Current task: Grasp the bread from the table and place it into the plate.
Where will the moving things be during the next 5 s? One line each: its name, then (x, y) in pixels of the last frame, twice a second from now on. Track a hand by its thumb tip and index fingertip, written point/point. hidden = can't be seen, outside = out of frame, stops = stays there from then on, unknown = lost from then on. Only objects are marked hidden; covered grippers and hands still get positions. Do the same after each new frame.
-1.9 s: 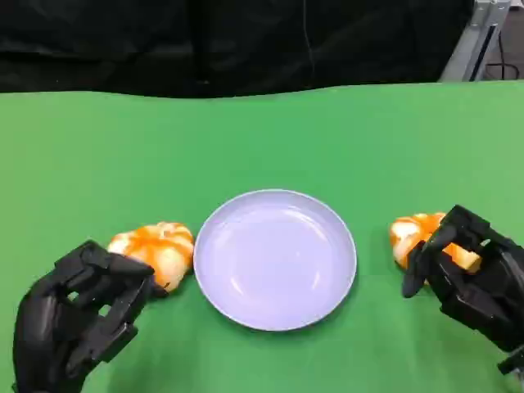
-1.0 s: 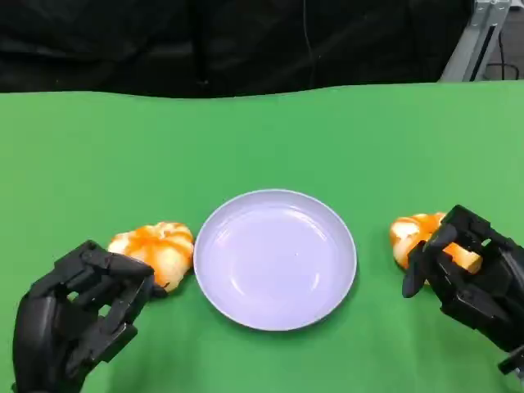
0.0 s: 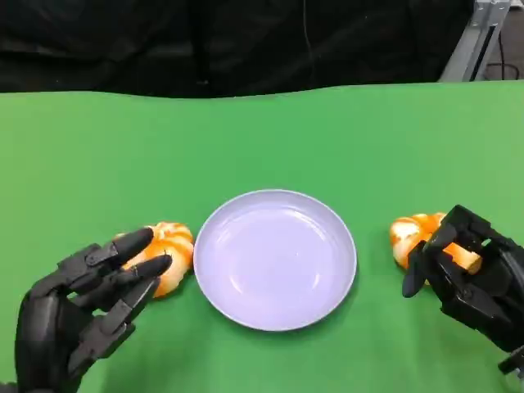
left black robot hand: (158, 279)/(151, 233) (162, 292)/(156, 234) (169, 302)/(165, 232) (173, 302)/(166, 226) (180, 306)/(178, 222) (176, 316)/(180, 228) (174, 314)/(178, 228) (174, 311)/(179, 229) (175, 309)/(179, 230) (174, 307)/(178, 233) (167, 305)/(176, 236)

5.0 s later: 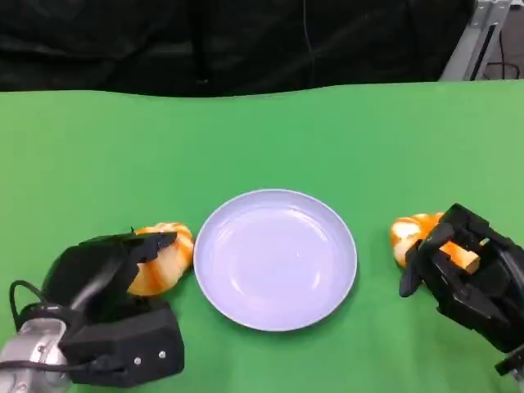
orange-striped bread roll: (151, 259) (151, 257) (150, 257) (151, 254) (153, 245) (156, 236) (161, 227) (172, 222) (195, 217) (235, 225) (258, 234)
left black robot hand: (167, 305)/(176, 236) (153, 298)/(173, 232) (150, 293)/(173, 236) (149, 288)/(174, 236) (154, 281)/(175, 231) (158, 274)/(177, 225) (167, 266)/(182, 219) (180, 264)/(197, 217) (197, 263)/(218, 215) (235, 270)/(258, 224) (255, 277)/(279, 232)

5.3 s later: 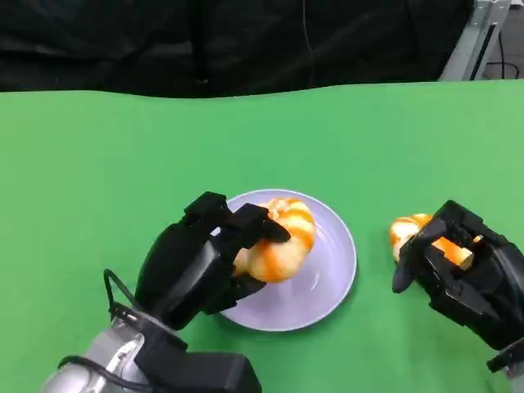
orange-striped bread roll: (269, 240) (271, 246) (272, 255) (273, 258) (281, 276) (292, 300) stops
left black robot hand: (264, 282)/(289, 237) (264, 286)/(289, 240) (263, 292)/(290, 239) (268, 294)/(288, 230) (271, 292)/(284, 213) (268, 290)/(274, 192) (250, 285)/(249, 174) (227, 278)/(215, 163) (216, 278)/(201, 159) (198, 285)/(182, 165) (170, 296)/(145, 185)

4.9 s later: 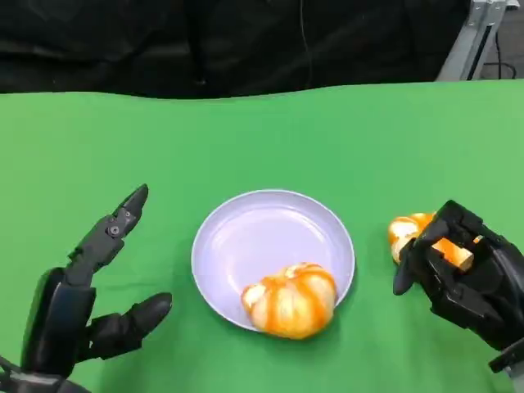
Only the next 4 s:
left black robot hand: (170, 296)/(146, 185) (166, 296)/(142, 185) (160, 294)/(137, 187) (164, 292)/(145, 198) (177, 289)/(169, 213) (176, 285)/(192, 247) (161, 282)/(187, 278) (161, 289)/(187, 289) (165, 289)/(190, 290)

